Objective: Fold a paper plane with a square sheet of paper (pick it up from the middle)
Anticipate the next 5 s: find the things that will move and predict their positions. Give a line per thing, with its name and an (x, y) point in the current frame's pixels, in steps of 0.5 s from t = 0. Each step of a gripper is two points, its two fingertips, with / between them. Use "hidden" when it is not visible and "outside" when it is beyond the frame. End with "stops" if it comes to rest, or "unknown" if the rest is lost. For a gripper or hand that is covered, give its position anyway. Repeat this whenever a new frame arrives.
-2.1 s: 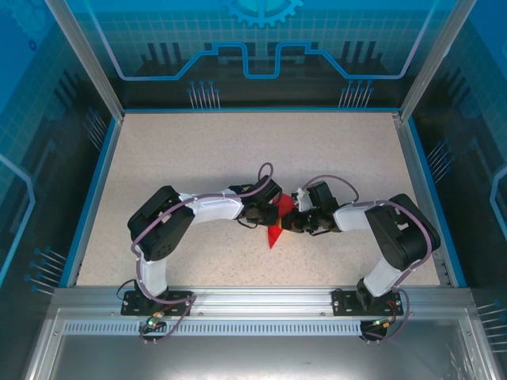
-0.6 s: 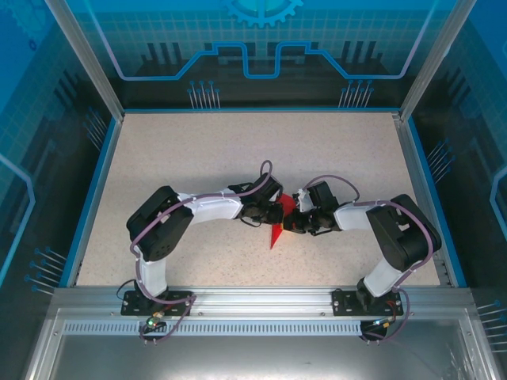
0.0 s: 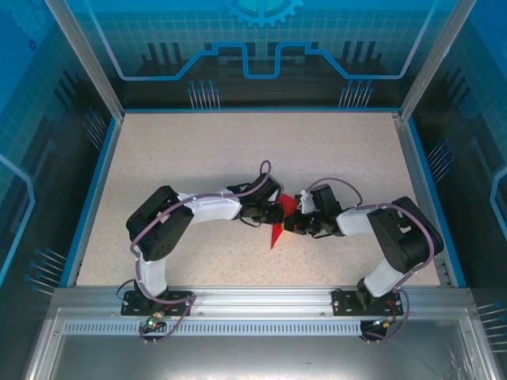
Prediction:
robot's right gripper: (283, 226)/(283, 226) (284, 226)/(284, 226) (282, 223)/(282, 223) (284, 224)/(284, 224) (283, 226)/(283, 226) (283, 226)/(283, 226) (283, 226)/(283, 226) (283, 226)/(283, 226) (283, 225)/(283, 225) (287, 215)/(289, 218) (286, 204)/(289, 207)

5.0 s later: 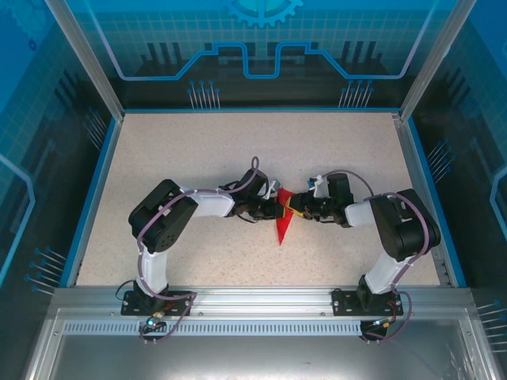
red folded paper: (285, 211) (284, 211) (284, 211) (284, 212) (284, 212) (284, 212) (285, 213) (287, 214) (290, 217) (295, 221) (296, 223)
robot's left gripper: (283, 215)/(283, 215) (283, 214)/(283, 214) (284, 214)/(284, 214) (282, 213)/(284, 213) (273, 226)/(285, 227) (269, 232)/(277, 232) (271, 233)/(275, 233) (270, 233)/(272, 234) (268, 233)/(269, 233) (264, 231)/(268, 234) (266, 229)/(273, 234)
robot's right gripper: (286, 204)/(289, 207) (286, 207)/(290, 210) (286, 206)/(291, 211) (286, 209)/(286, 209) (287, 210)/(287, 210) (287, 211)/(287, 211) (288, 211)/(288, 211) (289, 211)/(289, 211) (289, 211)/(289, 211) (292, 217)/(292, 217) (296, 223)/(296, 223)

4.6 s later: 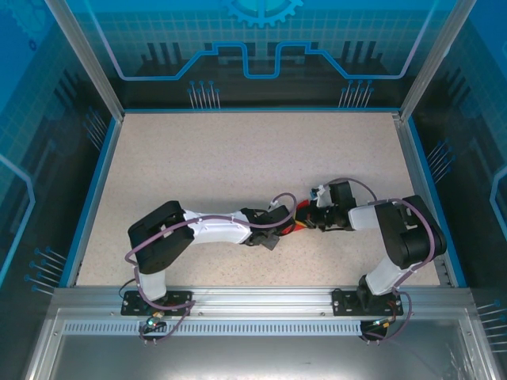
red folded paper: (295, 222) (297, 223) (298, 224) (299, 227) (300, 230) (300, 233) stops
robot's left gripper: (264, 231)/(269, 234) (267, 227)/(274, 232) (264, 234)/(267, 236) (263, 237)/(266, 239) (264, 237)/(266, 239) (264, 236)/(267, 239) (263, 238)/(269, 244) (271, 226)/(279, 232) (277, 231)/(285, 237) (272, 234)/(281, 244) (273, 235)/(282, 245)
robot's right gripper: (292, 218)/(292, 218) (296, 223)/(296, 223) (296, 223)/(296, 223) (296, 221)/(296, 221) (297, 224)/(297, 224) (299, 233)/(299, 233) stops

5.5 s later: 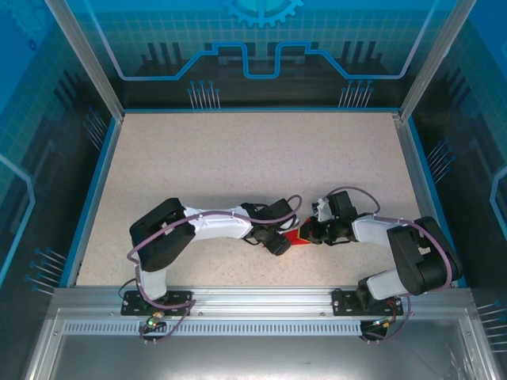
red folded paper: (298, 236) (298, 237) (299, 238) (299, 240) (299, 242) (298, 244) stops
robot's left gripper: (272, 236)/(282, 247) (272, 235)/(282, 246) (272, 235)/(282, 246) (272, 235)/(282, 246) (272, 235)/(282, 246) (272, 235)/(282, 246) (271, 235)/(281, 246) (264, 232)/(274, 244) (274, 229)/(281, 234) (276, 236)/(279, 239) (274, 242)/(277, 245)
robot's right gripper: (298, 236)/(298, 236) (299, 236)/(299, 236) (301, 238)/(301, 238) (301, 242)/(301, 242) (301, 243)/(301, 243) (302, 246)/(302, 246) (300, 249)/(300, 249) stops

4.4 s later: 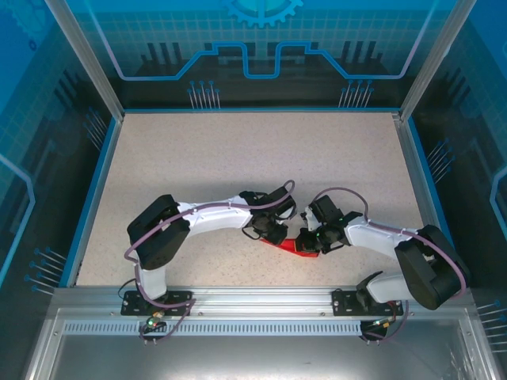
robot's left gripper: (276, 237)/(279, 239) (274, 242)/(277, 244) (273, 242)/(276, 244) (273, 241)/(276, 244) (273, 242)/(276, 244) (273, 241)/(277, 244) (273, 241)/(276, 244) (273, 241)/(276, 244) (272, 242)/(275, 245) (265, 243)/(268, 246) (257, 244)/(260, 246)
robot's right gripper: (297, 249)/(297, 249) (297, 249)/(297, 249) (297, 249)/(299, 249) (302, 239)/(305, 240) (292, 241)/(292, 241) (299, 241)/(299, 241) (301, 241)/(301, 241) (294, 240)/(294, 240) stops

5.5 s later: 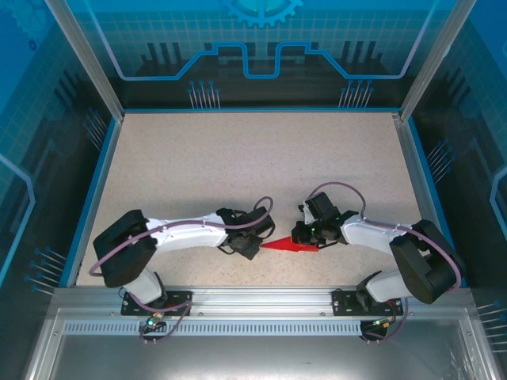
robot's left gripper: (247, 245)/(249, 247) (278, 241)/(279, 242) (273, 245)/(274, 246) (273, 245)/(274, 245) (273, 245)/(273, 245) (272, 245)/(274, 247) (277, 232)/(285, 238) (268, 242)/(276, 252) (270, 238)/(277, 248) (277, 236)/(284, 246) (278, 239)/(279, 240)
robot's right gripper: (294, 238)/(294, 238) (295, 238)/(295, 238) (297, 237)/(297, 237) (307, 233)/(307, 233) (319, 230)/(319, 230) (329, 224)/(329, 224) (319, 228)/(322, 229) (313, 238)/(320, 240) stops

